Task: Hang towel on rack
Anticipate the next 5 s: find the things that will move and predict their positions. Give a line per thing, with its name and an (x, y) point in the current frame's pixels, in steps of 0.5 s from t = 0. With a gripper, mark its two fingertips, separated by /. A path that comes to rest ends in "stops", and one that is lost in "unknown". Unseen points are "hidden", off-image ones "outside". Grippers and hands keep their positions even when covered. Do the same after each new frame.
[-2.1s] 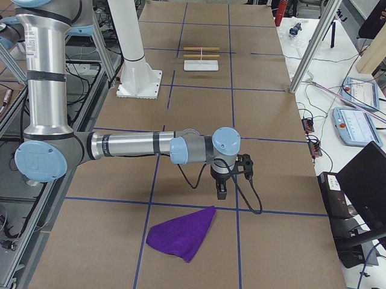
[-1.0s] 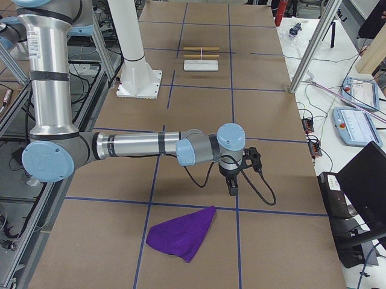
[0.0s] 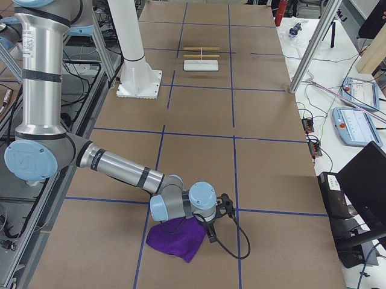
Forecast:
purple towel: (183, 234) (183, 234) (183, 234) (183, 233) (184, 232) (188, 229) (202, 221) (220, 175) (239, 125) (243, 87) (228, 62)
robot's left gripper: outside outside outside outside outside outside outside outside outside outside/(232, 1) (239, 4)/(238, 5)
robot's right gripper: (204, 216)/(212, 236) (192, 224)/(199, 244) (187, 228)/(194, 248) (185, 230)/(191, 249) (187, 231)/(192, 245) (193, 230)/(194, 231) (210, 206)/(211, 207) (240, 163)/(240, 164) (252, 116)/(253, 117) (241, 76)/(242, 77) (225, 51)/(225, 52)

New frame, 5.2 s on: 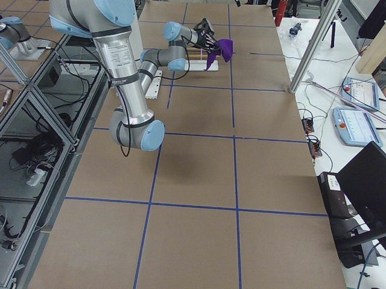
purple towel: (221, 51) (217, 50) (212, 49) (210, 48) stops
robot's left gripper: (239, 8)/(238, 7) (236, 19)/(240, 12) (226, 34)/(232, 25) (221, 43)/(228, 35) (220, 49)/(227, 40) (219, 49)/(226, 41) (218, 51)/(224, 43) stops
robot's right gripper: (216, 46)/(217, 47) (207, 44)/(208, 44) stops

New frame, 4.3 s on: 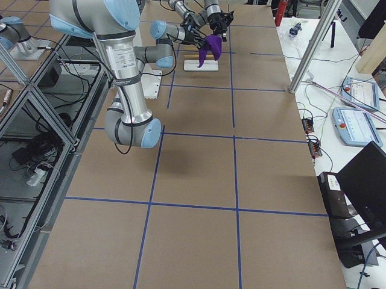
purple towel: (210, 48) (210, 48) (210, 48) (210, 49) (211, 51) (212, 54) (212, 55) (212, 55) (221, 50) (219, 48) (211, 49)
robot's left gripper: (218, 51)/(224, 43) (216, 51)/(222, 43) (215, 51)/(221, 44) (217, 48)/(217, 48) (217, 48)/(217, 48) (217, 48)/(217, 48) (217, 48)/(217, 47) (218, 47)/(218, 47) (226, 42)/(226, 42) (230, 41)/(230, 41) (215, 42)/(216, 42)
robot's right gripper: (207, 42)/(207, 43) (207, 41)/(207, 42) (207, 41)/(207, 41) (206, 40)/(207, 41) (204, 37)/(208, 43) (201, 34)/(209, 46) (200, 38)/(207, 49) (192, 48)/(200, 59) (195, 74)/(201, 86) (203, 103)/(209, 116) (206, 123)/(211, 139)

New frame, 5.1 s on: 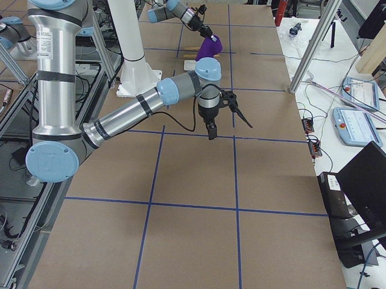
purple towel: (209, 49) (206, 51) (203, 54) stops
robot's left gripper: (213, 43)/(213, 43) (208, 40)/(208, 40) (207, 35)/(208, 35) (205, 36)/(207, 37) (201, 35)/(204, 38) (206, 32)/(207, 36) (213, 24)/(212, 31) (223, 12)/(221, 18) outside/(223, 3) outside outside
robot's right gripper: (206, 124)/(211, 141) (205, 129)/(209, 146) (208, 127)/(212, 144) (210, 125)/(215, 142) (212, 123)/(217, 139) (210, 130)/(214, 147) (209, 146)/(213, 165) (207, 162)/(210, 183) (204, 167)/(206, 189) (202, 169)/(203, 191) (202, 169)/(203, 191)

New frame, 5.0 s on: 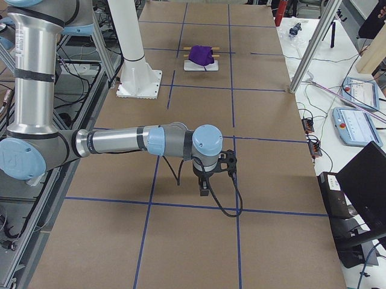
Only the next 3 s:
robot's right gripper: (202, 169)/(203, 191) (203, 170)/(204, 191) (203, 177)/(205, 199) (205, 179)/(207, 201) stops

